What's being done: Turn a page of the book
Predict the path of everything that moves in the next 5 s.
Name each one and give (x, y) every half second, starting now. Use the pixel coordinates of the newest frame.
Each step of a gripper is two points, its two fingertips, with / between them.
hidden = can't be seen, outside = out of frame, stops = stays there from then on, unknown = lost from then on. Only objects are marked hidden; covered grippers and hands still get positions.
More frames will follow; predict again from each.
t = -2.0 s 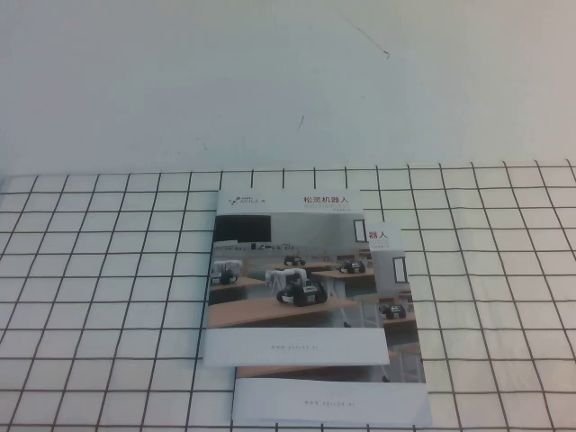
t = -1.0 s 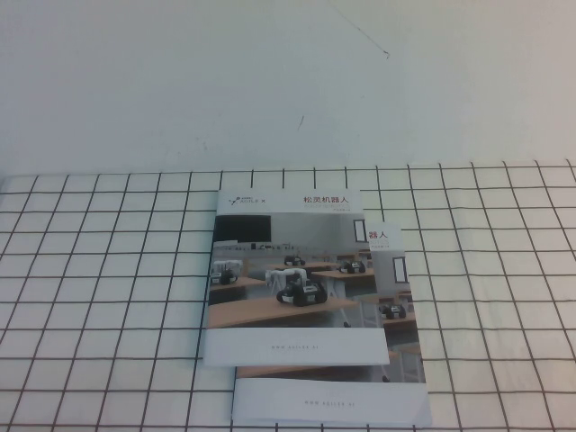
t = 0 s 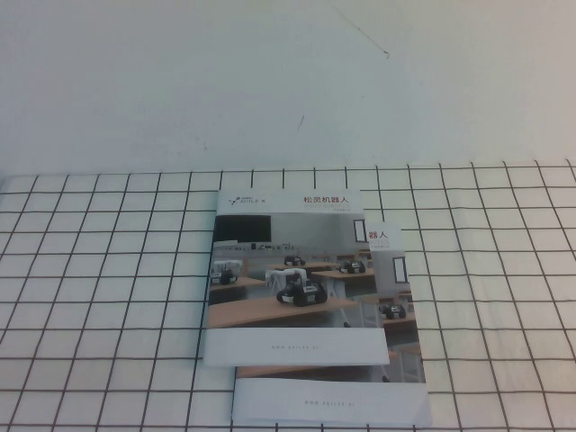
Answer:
robot's left gripper: outside outside outside outside outside outside (160, 270)/(160, 270) (198, 302)/(198, 302) (203, 307)/(203, 307) (208, 316)/(208, 316) (210, 317)/(210, 317)
robot's right gripper: outside outside outside outside outside outside (523, 242)/(523, 242) (416, 288)/(428, 284) (386, 282)/(404, 280) (384, 282)/(401, 280) (370, 271)/(390, 271)

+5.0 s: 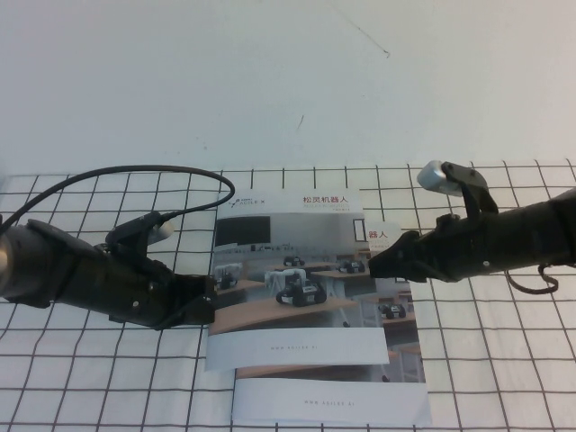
white robot product booklet: (293, 275) (293, 275) (291, 270) (289, 264) (287, 260) (285, 255) (285, 253) stops
robot's left gripper: (210, 317)/(210, 317) (210, 318)/(210, 318) (210, 318)/(210, 318) (211, 318)/(211, 318) (211, 318)/(211, 318) (211, 318)/(211, 318) (211, 318)/(211, 318) (212, 318)/(212, 318) (205, 255)/(205, 255) (240, 281)/(240, 281) (315, 361)/(315, 362)
robot's right gripper: (370, 271)/(390, 271) (356, 291)/(375, 292) (346, 286)/(366, 286) (328, 240)/(344, 239) (322, 243)/(336, 241) (320, 238)/(334, 235) (312, 229)/(323, 226) (296, 237)/(306, 233) stops

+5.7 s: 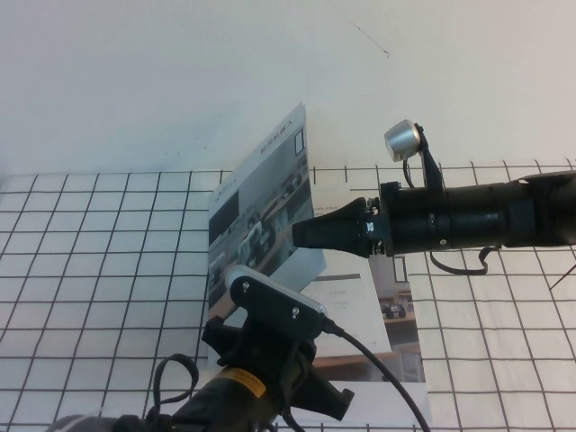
white robot product booklet: (283, 250) (281, 252) (281, 251) (287, 258) (285, 259) (285, 259) (264, 255) (238, 251) (212, 246) (210, 252) (212, 257)
robot's left gripper: (309, 326)/(309, 326) (297, 314)/(297, 314) (291, 316)/(291, 316) (292, 316)/(292, 316) (291, 316)/(292, 316) (296, 313)/(297, 313) (295, 302)/(295, 302) (225, 258)/(226, 258) (163, 269)/(163, 269) (120, 316)/(120, 316) (120, 321)/(120, 321)
robot's right gripper: (293, 237)/(299, 236) (288, 216)/(294, 215) (291, 221)/(296, 217) (353, 212)/(357, 206) (396, 263)/(396, 263) (339, 307)/(339, 307) (339, 326)/(339, 326) (340, 328)/(340, 328) (337, 326)/(337, 326) (337, 326)/(337, 326) (291, 275)/(291, 275)

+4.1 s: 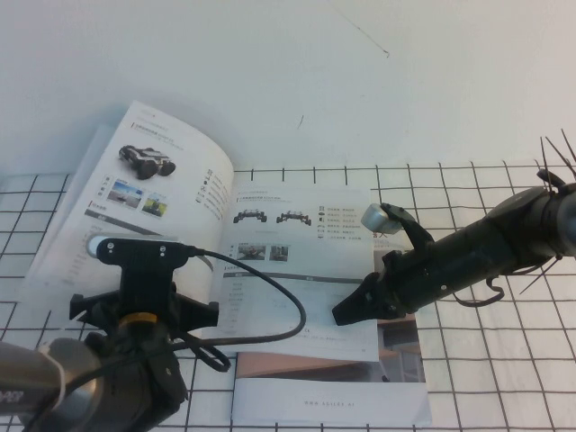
white robot product booklet: (207, 245) (211, 253) (212, 257) (212, 253) (214, 264) (213, 265) (212, 263) stops
robot's left gripper: (153, 277)/(153, 277) (117, 321)/(117, 321) (119, 321)/(119, 321) (128, 309)/(128, 309) (131, 282)/(131, 282) (121, 218)/(121, 218) (139, 216)/(139, 216) (121, 347)/(121, 347) outside outside outside
robot's right gripper: (337, 326)/(337, 326) (336, 325)/(336, 325) (270, 258)/(270, 258) (198, 236)/(198, 236) (187, 280)/(187, 280) (182, 273)/(182, 273) (195, 195)/(195, 195) (289, 34)/(289, 34) outside outside outside

